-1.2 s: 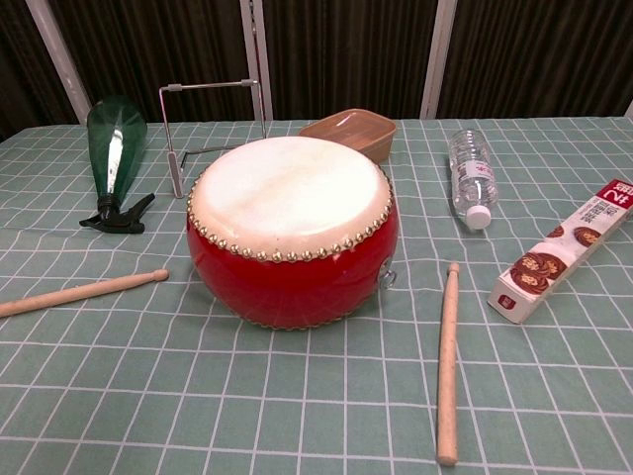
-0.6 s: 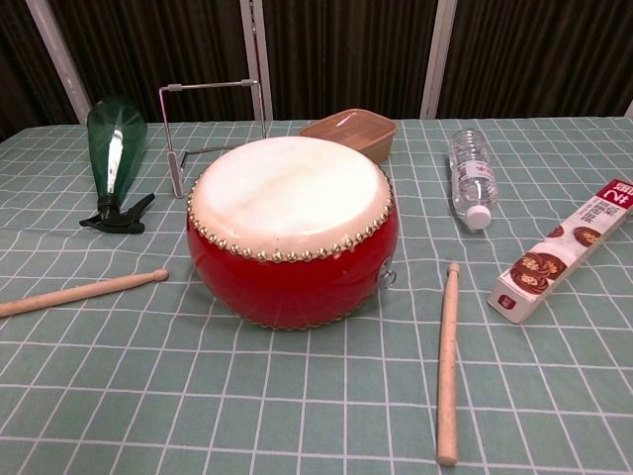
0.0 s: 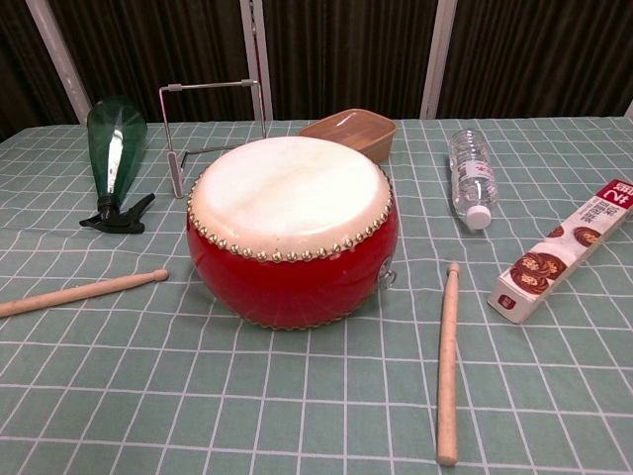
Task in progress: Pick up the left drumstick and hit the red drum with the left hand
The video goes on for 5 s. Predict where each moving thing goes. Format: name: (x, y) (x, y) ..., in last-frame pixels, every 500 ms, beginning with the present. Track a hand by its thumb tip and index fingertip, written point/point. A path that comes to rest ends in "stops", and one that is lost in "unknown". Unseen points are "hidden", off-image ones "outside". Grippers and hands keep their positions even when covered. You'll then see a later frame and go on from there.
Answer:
wooden drumstick: (76, 294) (76, 294) (76, 294) (76, 295) (76, 296) (87, 285) (110, 140) (182, 47) (177, 122) (131, 217) hidden
red drum: (293, 232) (293, 232) (293, 232) (293, 232) (293, 232) (293, 232) (305, 229) stops
left robot hand: outside (0, 309)/(4, 276) (0, 316)/(2, 284) (0, 323)/(3, 294) (0, 327)/(6, 303) (5, 295)/(13, 274) outside (121, 62)/(127, 43) (89, 155)/(97, 135) (56, 247)/(68, 228) outside

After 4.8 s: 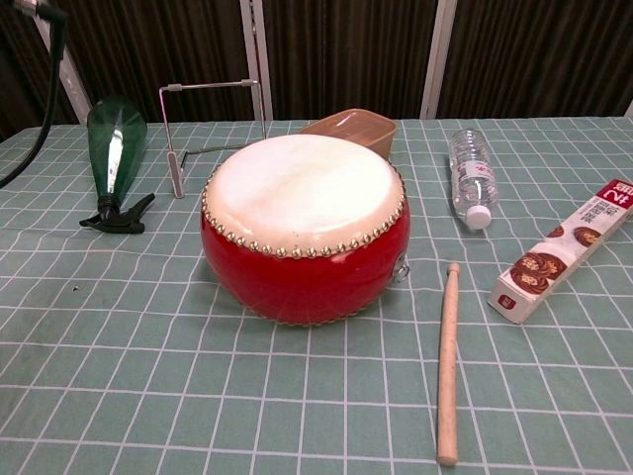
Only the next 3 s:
wooden drumstick: hidden (214, 107) (141, 189) (87, 201) (61, 266) (79, 316) (81, 323)
left robot hand: outside (127, 125)/(136, 101) (65, 212)/(74, 190) (10, 215)/(12, 189) outside (0, 289)/(19, 249) outside

